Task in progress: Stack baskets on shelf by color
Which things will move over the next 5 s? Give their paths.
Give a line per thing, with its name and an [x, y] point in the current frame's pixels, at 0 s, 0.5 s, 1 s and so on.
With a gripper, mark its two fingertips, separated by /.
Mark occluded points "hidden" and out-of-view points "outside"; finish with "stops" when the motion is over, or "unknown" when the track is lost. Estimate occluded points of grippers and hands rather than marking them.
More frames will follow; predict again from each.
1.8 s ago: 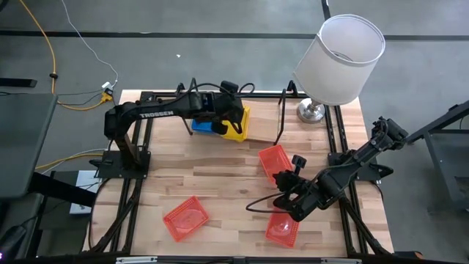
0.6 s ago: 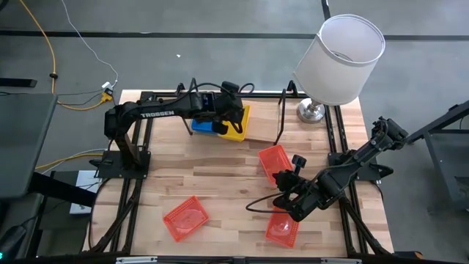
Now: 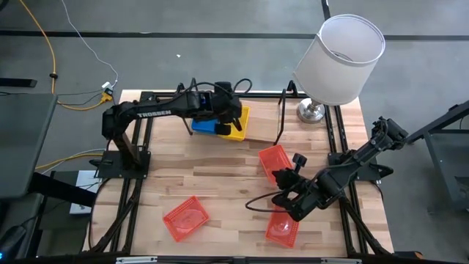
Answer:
red plastic basket: [276, 164] [276, 164] [276, 164] [276, 164] [276, 164] [276, 164] [273, 166] [270, 169] stops
robot's left gripper: [232, 102]/[232, 110] [217, 131]/[217, 137] [191, 174]/[190, 180] [189, 182]/[188, 187] [194, 186]/[193, 191] stops
robot's right gripper: [272, 172]/[272, 172] [280, 163]/[280, 163] [291, 180]/[295, 173] [286, 166]/[292, 161] [276, 165]/[281, 160] [278, 172]/[278, 171] [266, 178]/[267, 178] [262, 165]/[262, 165] [270, 162]/[272, 158] [269, 156]/[271, 148] [270, 154]/[272, 149]

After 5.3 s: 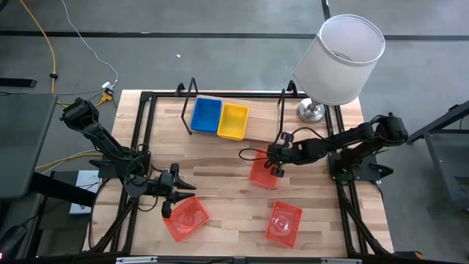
red plastic basket: [265, 169] [245, 161] [255, 132] [254, 123] [254, 121] [256, 119] stops
robot's left gripper: [196, 189]/[195, 194] [196, 189]/[195, 194] [196, 189]/[195, 194] [196, 189]/[195, 194] [196, 189]/[195, 195] [196, 189]/[195, 194] [200, 178]/[200, 183] [207, 131]/[207, 131] [208, 118]/[208, 118] [213, 120]/[213, 120] [213, 110]/[213, 110]
robot's right gripper: [270, 154]/[271, 153] [252, 144]/[252, 144] [258, 111]/[258, 111] [257, 107]/[257, 107] [260, 104]/[260, 104] [260, 103]/[262, 98] [253, 134]/[253, 130] [268, 166]/[268, 165] [272, 171]/[272, 171] stops

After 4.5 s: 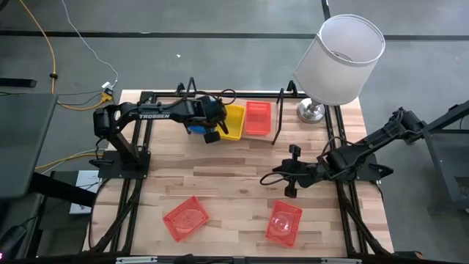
red plastic basket: [284, 224] [284, 224] [284, 224] [283, 224] [283, 224] [279, 217] [262, 180] [253, 149] [257, 129] [259, 117] [258, 119]
robot's left gripper: [213, 120]/[213, 120] [213, 110]/[213, 110] [214, 162]/[214, 162] [195, 186]/[195, 186] [193, 181]/[193, 181] [193, 184]/[193, 184] stops
robot's right gripper: [272, 171]/[272, 171] [271, 169]/[271, 169] [273, 183]/[273, 183] [281, 200]/[281, 194] [287, 208]/[288, 201] [286, 208]/[287, 202] [265, 189]/[265, 189] [253, 111]/[253, 111] [252, 100]/[252, 100] stops

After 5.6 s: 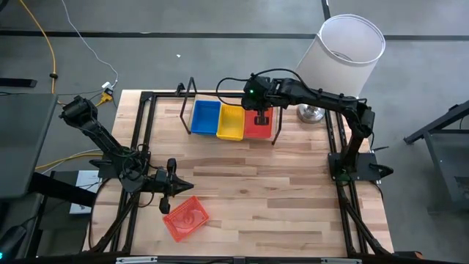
red plastic basket: [185, 219] [185, 219] [185, 219] [185, 219] [185, 219] [185, 219] [192, 216] [210, 210] [236, 184] [250, 136] [256, 128]
robot's left gripper: [193, 186]/[193, 186] [193, 186]/[193, 186] [193, 186]/[193, 186] [196, 182]/[196, 182] [203, 188]/[201, 195] [206, 202]/[200, 213] [204, 197]/[198, 206] [206, 195]/[205, 196] [231, 166]/[231, 166] [242, 122]/[242, 122] [249, 110]/[249, 110]
robot's right gripper: [254, 103]/[254, 103] [257, 105]/[258, 96] [264, 152]/[264, 145] [267, 187]/[266, 182] [262, 188]/[261, 182] [263, 188]/[262, 182] [262, 185]/[262, 179] [263, 185]/[262, 179] [262, 183]/[262, 177] [268, 184]/[268, 178] [281, 177]/[281, 177]

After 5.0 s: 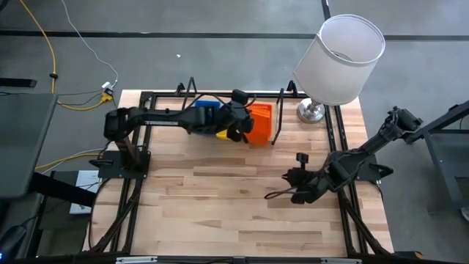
robot's left gripper: [249, 110]/[249, 110] [253, 107]/[253, 107] [255, 106]/[255, 106] [258, 106]/[258, 106] [258, 104]/[258, 105] [261, 101]/[259, 106] [241, 115]/[241, 115] [213, 164]/[213, 164] [198, 186]/[198, 186] stops
robot's right gripper: [281, 177]/[281, 177] [284, 177]/[284, 177] [284, 177]/[284, 177] [284, 177]/[284, 177] [284, 177]/[284, 177] [284, 177]/[284, 177] [279, 163]/[279, 163] [294, 142]/[294, 142] [290, 125]/[290, 125] [280, 119]/[280, 119] [271, 111]/[271, 111]

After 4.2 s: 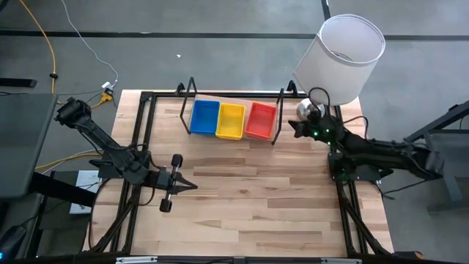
robot's left gripper: [198, 188]/[198, 188] [198, 187]/[198, 187] [198, 185]/[198, 185] [197, 165]/[197, 165] [189, 151]/[189, 151] stops
robot's right gripper: [288, 122]/[288, 122] [273, 116]/[273, 116] [273, 109]/[273, 109] [286, 120]/[286, 120] [286, 132]/[286, 132] [285, 134]/[285, 134] [285, 148]/[285, 148] [286, 159]/[286, 159] [291, 152]/[291, 152] [290, 154]/[290, 154] [291, 148]/[291, 148]

